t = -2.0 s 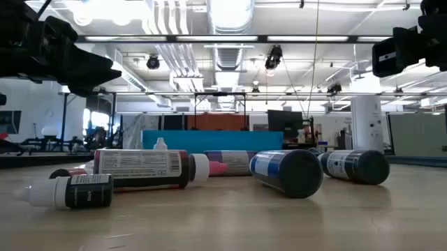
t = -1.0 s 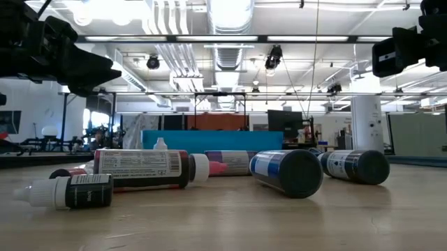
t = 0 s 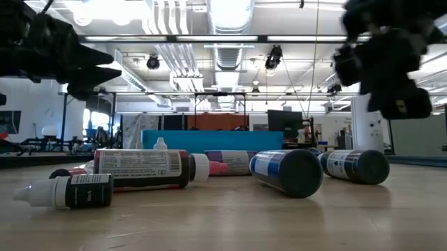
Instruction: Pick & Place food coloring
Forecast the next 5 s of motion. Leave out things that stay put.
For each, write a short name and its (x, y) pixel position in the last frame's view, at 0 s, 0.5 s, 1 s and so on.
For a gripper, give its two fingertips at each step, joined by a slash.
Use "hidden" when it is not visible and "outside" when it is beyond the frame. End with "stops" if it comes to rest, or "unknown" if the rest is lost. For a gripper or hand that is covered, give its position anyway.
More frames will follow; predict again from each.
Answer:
large black food coloring bottle: (349, 166) (350, 166) (358, 165) (384, 161) (384, 165) (383, 167) (384, 167) (383, 166) (342, 148) (292, 125) (260, 115)
robot's right gripper: (358, 99)/(366, 113) (303, 152)/(327, 161) (317, 175)/(340, 178) (328, 153)/(332, 154) (327, 136)/(352, 143) (322, 158)/(357, 166) (337, 167)/(362, 170) (344, 168)/(356, 169) (269, 87)/(277, 92) (248, 73)/(256, 75) (257, 96)/(265, 98)

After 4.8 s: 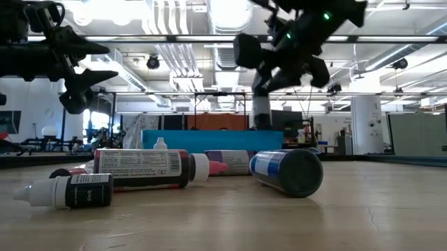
large black food coloring bottle: (261, 112) (258, 121) (254, 130) (253, 133) stops
blue food coloring bottle: (284, 172) (284, 172) (284, 172) (284, 172) (284, 172) (284, 172) (286, 171) (289, 171) (290, 171) (293, 171) (280, 134)
robot's left gripper: (117, 82)/(113, 64) (117, 81)/(113, 64) (117, 81)/(113, 63) (117, 81)/(113, 63) (122, 81)/(122, 64) (109, 75)/(108, 54) (99, 105)/(100, 88) (98, 112)/(99, 96) stops
robot's right gripper: (255, 89)/(264, 91) (257, 107)/(268, 109) (248, 105)/(263, 108) (238, 84)/(256, 86) (272, 64)/(286, 69) (320, 98)/(335, 108) (278, 126)/(306, 140) (232, 146)/(265, 156) (239, 156)/(265, 161) (255, 169)/(279, 172) (247, 149)/(262, 152)

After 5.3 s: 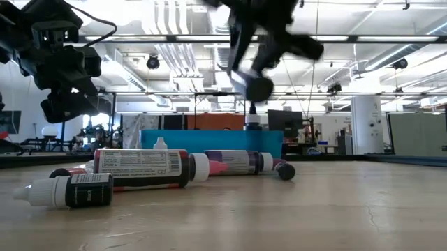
blue food coloring bottle: (251, 83) (254, 49) (273, 59) (311, 93) (332, 121) (327, 137) (320, 140) (314, 140) stops
robot's right gripper: (233, 74)/(244, 79) (244, 34)/(252, 37) (267, 43)/(276, 46) (312, 80)/(322, 83) (327, 101)/(337, 103) (325, 111)/(339, 113) (322, 110)/(335, 111) (318, 96)/(334, 100) (316, 95)/(337, 103) (303, 103)/(321, 105) (307, 118)/(323, 117)

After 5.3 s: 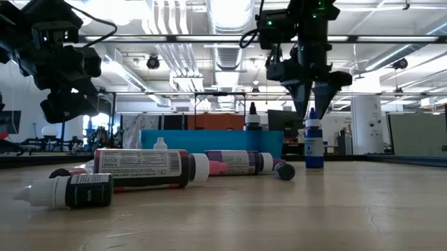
blue food coloring bottle: (314, 140) (314, 140) (314, 140) (313, 137) (300, 106) (253, 89) (250, 109) (248, 128) (247, 140) stops
robot's right gripper: (303, 120)/(318, 120) (305, 128)/(320, 127) (306, 127)/(316, 128) (311, 127)/(320, 127) (296, 92)/(301, 93) (252, 78)/(258, 80) (245, 113)/(251, 114) (242, 122)/(250, 123) (244, 105)/(252, 106) (260, 68)/(261, 72) (295, 100)/(290, 105)

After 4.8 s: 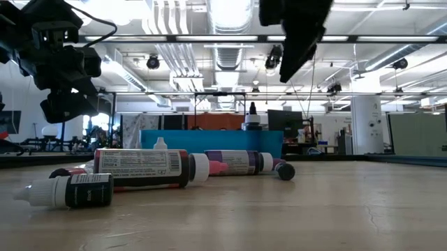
purple food coloring bottle: (242, 162) (242, 162) (240, 162) (237, 162) (239, 162) (243, 162) (322, 144) hidden hidden hidden hidden
robot's right gripper: (283, 76)/(283, 83) (287, 132)/(281, 133) (269, 156)/(264, 152) (268, 165)/(259, 157) (260, 168)/(254, 161) (269, 166)/(266, 162) (396, 122)/(389, 125) outside outside outside outside

